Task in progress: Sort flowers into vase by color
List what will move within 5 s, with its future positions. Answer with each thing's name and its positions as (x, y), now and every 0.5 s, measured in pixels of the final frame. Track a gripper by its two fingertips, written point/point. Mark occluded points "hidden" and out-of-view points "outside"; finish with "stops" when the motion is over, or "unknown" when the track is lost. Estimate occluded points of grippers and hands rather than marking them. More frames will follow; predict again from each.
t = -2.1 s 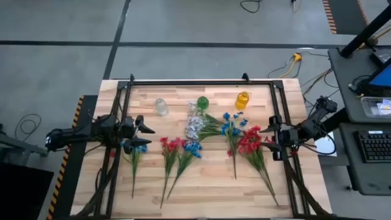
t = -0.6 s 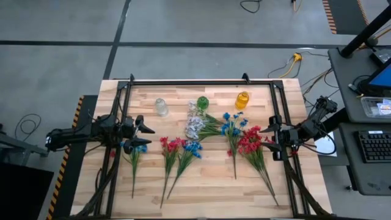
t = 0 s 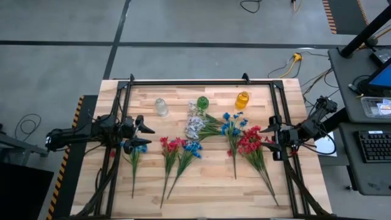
robot's left gripper: (155, 133)/(152, 142) (155, 134)/(152, 142) (154, 126)/(152, 134) (145, 107)/(143, 113) (142, 102)/(141, 108) (149, 106)/(149, 112) (157, 108)/(159, 115) (159, 110)/(161, 117) stops
robot's right gripper: (257, 146)/(256, 137) (257, 146)/(256, 137) (257, 146)/(256, 137) (254, 135)/(254, 127) (247, 138)/(249, 132) (244, 139)/(247, 133) (237, 151)/(240, 145) (257, 163)/(263, 158) (256, 168)/(266, 160) (260, 163)/(267, 158) (258, 162)/(264, 158)

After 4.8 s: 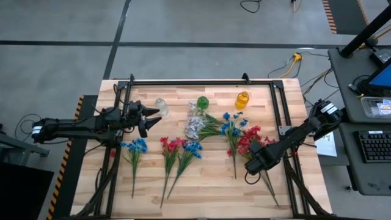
large red flower bunch: (255, 155) (255, 155) (254, 152) (245, 137) (255, 148) (252, 149) (254, 165) (244, 156) (235, 148) (214, 124) (229, 85)
small red flower bunch: (257, 159) (257, 158) (259, 155) (257, 149) stops
blue flower bunch: (233, 135) (233, 135) (231, 134) (220, 125) (209, 133) stops
robot's left gripper: (160, 111)/(162, 118) (160, 111)/(162, 118) (160, 111)/(162, 118) (161, 111)/(163, 118) (161, 111)/(163, 118) (165, 113)/(167, 119) (167, 116)/(167, 122) (167, 116)/(168, 123) (165, 114)/(165, 123) stops
robot's right gripper: (259, 163)/(265, 158) (259, 160)/(261, 159) (262, 155)/(262, 155) (246, 136)/(246, 136) (251, 138)/(251, 138) (246, 144)/(246, 144) (251, 159)/(251, 158) (245, 157)/(245, 157) (234, 145)/(234, 145) (207, 121)/(207, 121) (222, 77)/(222, 77)

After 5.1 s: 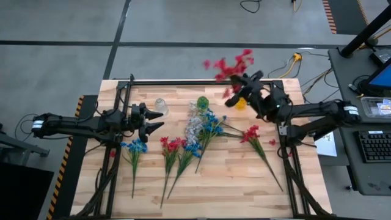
large red flower bunch: (233, 76) (250, 67) (256, 67) (255, 71) (254, 74) (248, 79) (245, 84) (245, 85) stops
robot's left gripper: (163, 115)/(164, 123) (163, 115)/(164, 123) (163, 115)/(164, 123) (163, 115)/(164, 123) (163, 115)/(164, 123) (163, 115)/(164, 123) (163, 115)/(165, 123) (166, 117)/(168, 125) (168, 137)/(169, 142) (153, 150)/(157, 156) (151, 163)/(156, 170)
robot's right gripper: (230, 71)/(230, 71) (252, 69)/(252, 69) (257, 73)/(257, 73) (257, 75)/(257, 75) (255, 78)/(255, 78) (251, 82)/(257, 80) (248, 88)/(259, 84) (247, 104)/(256, 100) (242, 123)/(249, 118) (244, 146)/(249, 140) (247, 160)/(252, 153)

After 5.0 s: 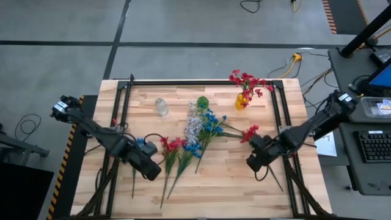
blue flower bunch: (134, 158) (134, 158) (134, 158) (136, 158) (142, 159) (151, 156) (167, 159) (178, 158) (181, 142) (163, 114) (149, 95)
robot's left gripper: (151, 163)/(156, 170) (142, 171)/(149, 176) (134, 164)/(142, 169) (133, 163)/(139, 166) (139, 164)/(140, 165) (148, 162)/(148, 162) (166, 165)/(166, 165) (178, 166)/(178, 166) (182, 143)/(182, 143) (170, 116)/(170, 116) (156, 98)/(156, 98)
robot's right gripper: (247, 160)/(252, 153) (247, 164)/(251, 156) (246, 163)/(250, 155) (245, 163)/(250, 155) (245, 163)/(250, 155) (245, 162)/(249, 154) (243, 160)/(248, 152) (241, 158)/(245, 150) (238, 155)/(242, 146) (233, 143)/(238, 135) (231, 135)/(237, 127)

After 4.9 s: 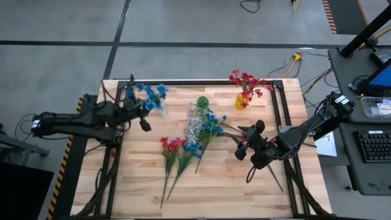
blue flower bunch: (150, 97) (144, 85) (146, 81) (147, 81) (148, 82) (149, 81) (150, 83) (151, 85) (154, 90) (152, 89) (144, 91)
robot's left gripper: (159, 100)/(159, 100) (151, 85)/(151, 85) (156, 85)/(156, 85) (155, 85)/(155, 85) (155, 85)/(155, 85) (156, 83)/(156, 83) (157, 85)/(157, 85) (157, 87)/(157, 87) (155, 91)/(159, 95) (146, 103)/(153, 109) (136, 110)/(143, 114)
robot's right gripper: (231, 135)/(237, 127) (233, 128)/(240, 121) (234, 125)/(241, 118) (234, 120)/(241, 113) (233, 120)/(241, 113) (233, 119)/(241, 113) (233, 119)/(241, 113) (233, 119)/(241, 113) (233, 120)/(241, 113) (232, 121)/(240, 114) (231, 124)/(238, 117)

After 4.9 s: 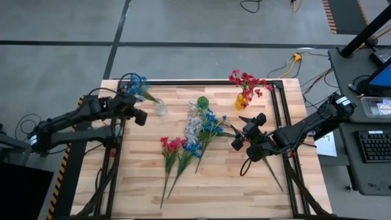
robot's left gripper: (138, 110)/(145, 114) (134, 108)/(142, 112) (118, 116)/(126, 120) (127, 105)/(131, 109) (141, 111)/(142, 116) (150, 117)/(148, 122) (158, 141)/(155, 149) (159, 165)/(156, 176) (159, 170)/(158, 178) (155, 167)/(154, 173) (158, 163)/(156, 170)
robot's right gripper: (231, 124)/(238, 117) (230, 126)/(237, 119) (229, 132)/(235, 124) (231, 141)/(237, 134) (246, 152)/(253, 147) (258, 160)/(264, 155) (258, 160)/(264, 154) (257, 159)/(263, 153) (259, 154)/(265, 148) (256, 152)/(262, 147) (255, 152)/(261, 147)

